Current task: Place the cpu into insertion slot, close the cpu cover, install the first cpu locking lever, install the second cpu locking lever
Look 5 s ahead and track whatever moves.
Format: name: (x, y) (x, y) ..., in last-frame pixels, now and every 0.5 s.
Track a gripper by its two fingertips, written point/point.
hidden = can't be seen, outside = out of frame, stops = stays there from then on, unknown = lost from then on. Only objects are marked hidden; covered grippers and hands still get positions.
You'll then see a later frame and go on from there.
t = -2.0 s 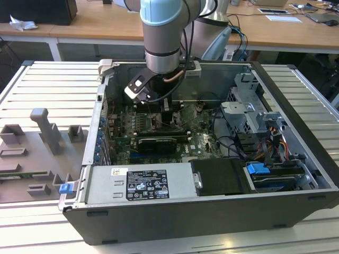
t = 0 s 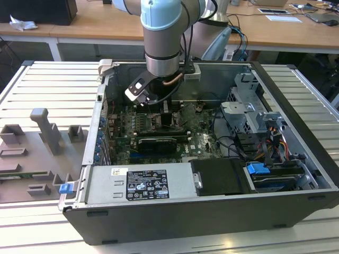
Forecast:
gripper: (166, 129)/(165, 118) (166, 129)/(165, 117) (166, 129)/(165, 116) (166, 128)/(165, 115) (166, 126)/(165, 114) (166, 120)/(166, 120) (166, 120)/(166, 120) (166, 119)/(166, 119) (166, 118)/(166, 118) (168, 118)/(168, 117) (168, 114)/(168, 114)

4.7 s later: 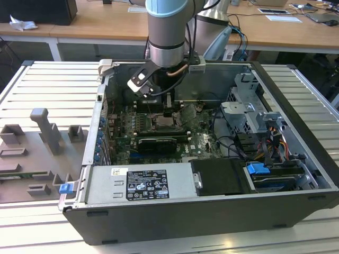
gripper: (168, 118)/(168, 117) (169, 114)/(169, 114) (173, 114)/(173, 114) (174, 110)/(174, 110) (177, 109)/(177, 109) (179, 107)/(179, 107) (182, 107)/(182, 107) (193, 107)/(193, 107) (195, 107)/(195, 107) (197, 107)/(197, 107) (200, 107)/(199, 107)

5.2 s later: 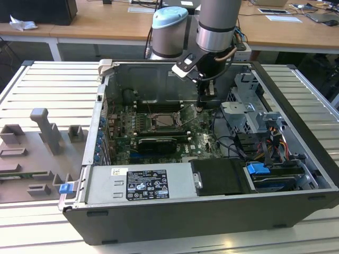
metal CPU socket cover: (188, 114) (188, 114) (188, 114) (188, 114) (187, 114) (186, 113) (185, 112) (183, 112) (181, 112) (179, 112) (177, 112)
gripper: (202, 107)/(201, 107) (203, 109)/(203, 109) (203, 112)/(203, 112) (201, 112)/(201, 112) (198, 112)/(198, 112) (196, 112)/(196, 112) (195, 112)/(195, 112) (193, 112)/(193, 112) (189, 112)/(189, 112) (184, 112)/(184, 112) (180, 113)/(180, 113)

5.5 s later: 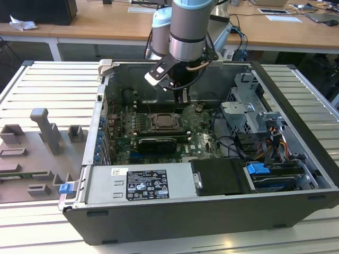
metal CPU socket cover: (175, 113) (168, 119) (165, 121) stops
gripper: (178, 114)/(178, 114) (175, 115)/(175, 115) (170, 115)/(170, 115) (168, 116)/(168, 116) (166, 116)/(166, 116) (165, 116)/(165, 116) (165, 115)/(165, 115) (165, 112)/(165, 112) (166, 103)/(166, 103) (166, 97)/(166, 97) (166, 97)/(166, 97)

